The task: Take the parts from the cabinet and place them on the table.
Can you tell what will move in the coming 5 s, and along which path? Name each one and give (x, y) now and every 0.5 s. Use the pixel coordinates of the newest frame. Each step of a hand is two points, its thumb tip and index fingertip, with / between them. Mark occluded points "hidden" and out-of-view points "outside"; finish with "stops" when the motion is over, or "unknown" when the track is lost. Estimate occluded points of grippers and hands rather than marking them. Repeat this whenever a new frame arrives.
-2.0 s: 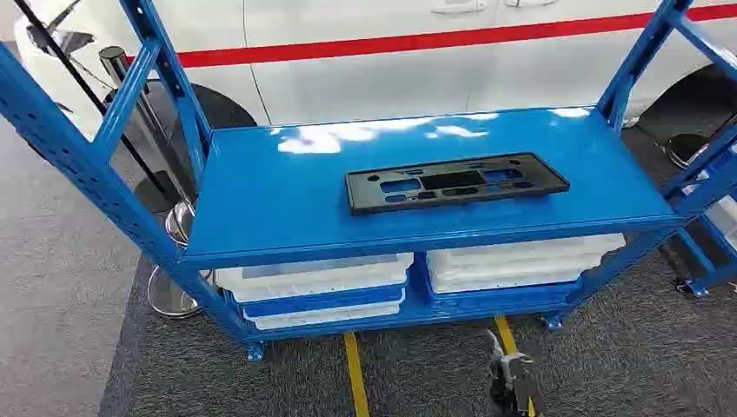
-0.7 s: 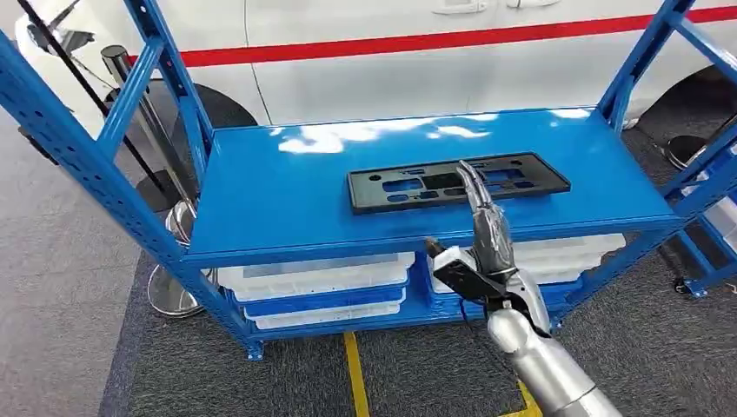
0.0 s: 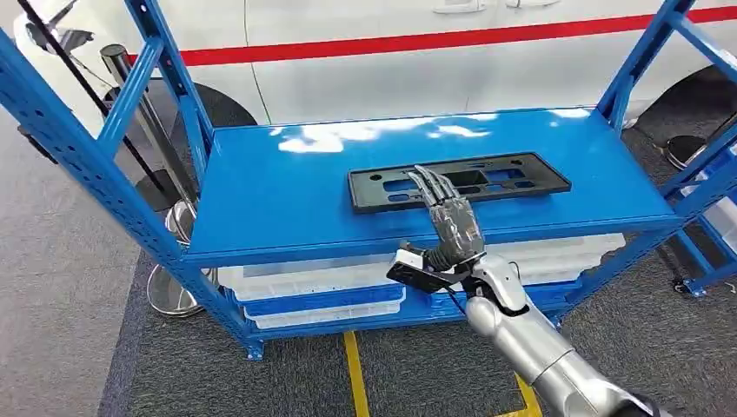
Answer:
black plastic license plate bracket: (457, 182) (457, 182) (457, 182) (457, 182) (455, 186) (450, 192) (446, 194) (453, 198) (463, 205) (473, 211) (460, 215)
right robot hand: (404, 244)/(407, 173) (428, 219)/(421, 155) (443, 221)/(435, 160) (457, 223)/(449, 165) (453, 217)/(447, 187) (443, 216)/(437, 193) (439, 217)/(432, 194) (442, 217)/(437, 191) (446, 216)/(443, 186) stops

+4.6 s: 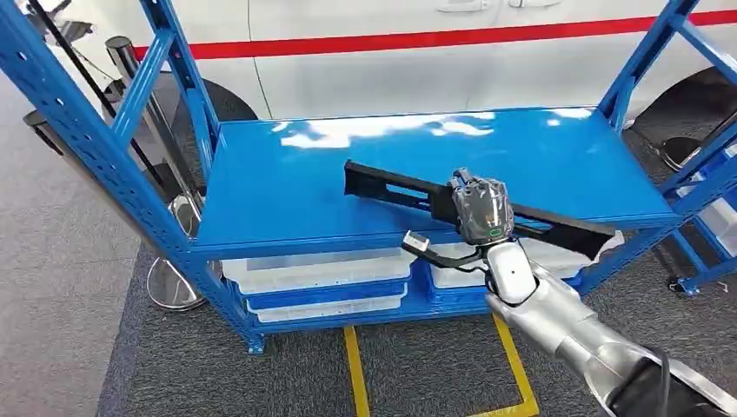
black plastic license plate bracket: (474, 212) (456, 216) (437, 219) (426, 222) (425, 225) (418, 227) (399, 229) (400, 234) (406, 237) (413, 238) (417, 238)
right robot hand: (451, 215)/(450, 181) (447, 218)/(442, 181) (443, 220)/(434, 182) (442, 220)/(432, 180) (448, 216)/(437, 176) (448, 214)/(436, 173) (432, 216)/(418, 174) (431, 217)/(418, 176) (437, 219)/(423, 176) (444, 219)/(429, 175) (446, 219)/(433, 177)

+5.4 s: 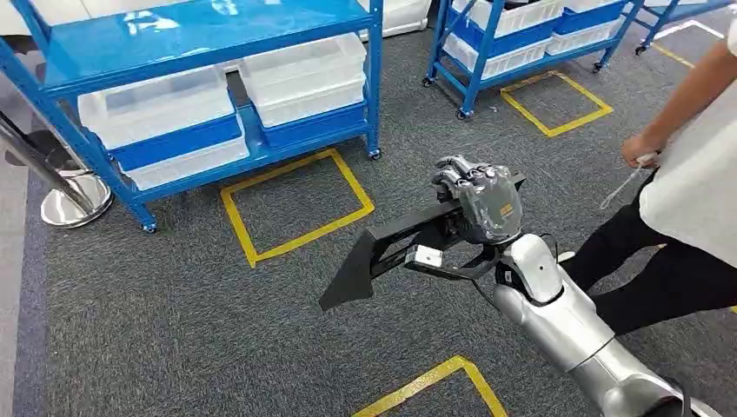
black plastic license plate bracket: (419, 238) (421, 236) (431, 232) (436, 225) (457, 213) (472, 201) (470, 178) (507, 139) (543, 100) (560, 101) (572, 111)
right robot hand: (448, 220)/(434, 179) (451, 219)/(436, 176) (459, 214)/(446, 173) (463, 209)/(449, 167) (484, 196)/(470, 152) (498, 184)/(483, 137) (497, 163)/(484, 117) (530, 127)/(516, 78) (562, 91)/(548, 39) (579, 93)/(564, 42) (592, 103)/(576, 55)
human hand on the left: (639, 161)/(629, 164) (572, 130)/(562, 132) (503, 103)/(492, 105) (445, 90)/(434, 93) (388, 80)/(377, 84) (321, 74)/(310, 77) (271, 65)/(260, 68) outside outside outside outside
human hand on the right: outside (730, 233)/(735, 245) (653, 174)/(664, 188) (587, 138)/(596, 150) (523, 109)/(530, 122) (457, 89)/(464, 100) (409, 73)/(417, 82) outside outside outside outside

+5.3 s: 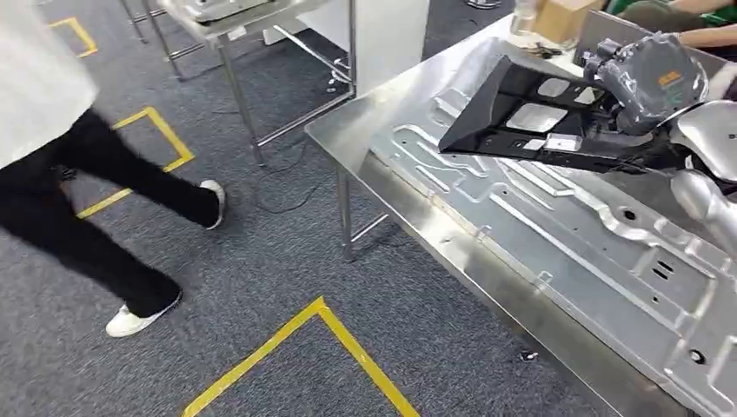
black plastic license plate bracket: (579, 118) (597, 129) (599, 136) (571, 159) (542, 182) (501, 224) (503, 219) (531, 173) (559, 129) stops
right robot hand: (600, 109)/(584, 63) (617, 124)/(602, 81) (622, 127)/(607, 84) (573, 144)/(565, 102) (524, 161)/(523, 121) (479, 189)/(480, 138) (481, 189)/(487, 137) (555, 124)/(580, 75) (625, 60)/(667, 14) (605, 63)/(642, 9) (530, 88)/(551, 19)

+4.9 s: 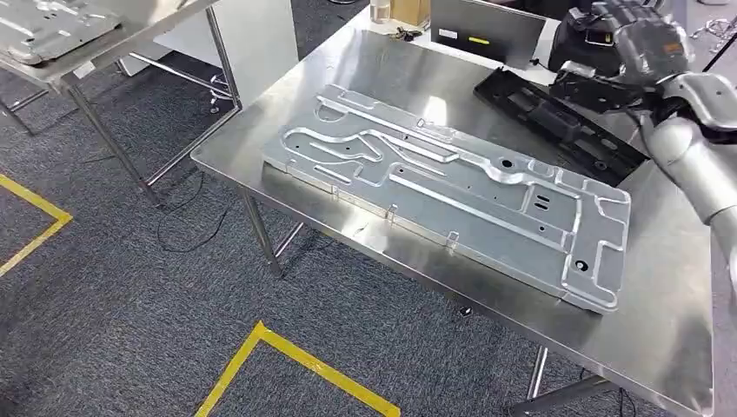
black plastic license plate bracket: (560, 127) (560, 127) (560, 127) (583, 135) (633, 161) (694, 195) hidden hidden hidden hidden hidden
right robot hand: (564, 70)/(592, 7) (395, 161)/(387, 67) (330, 214)/(307, 119) (326, 232)/(301, 139) (328, 241)/(297, 155) (331, 244)/(296, 165) (333, 255)/(299, 179) (334, 272)/(305, 197) (333, 285)/(307, 210) (350, 315)/(331, 248) (381, 357)/(371, 305)
human hand on the right: outside outside outside outside (79, 118)/(71, 128) (126, 89)/(119, 99) outside outside (354, 50)/(360, 62) (391, 53)/(398, 65) (454, 58)/(460, 70)

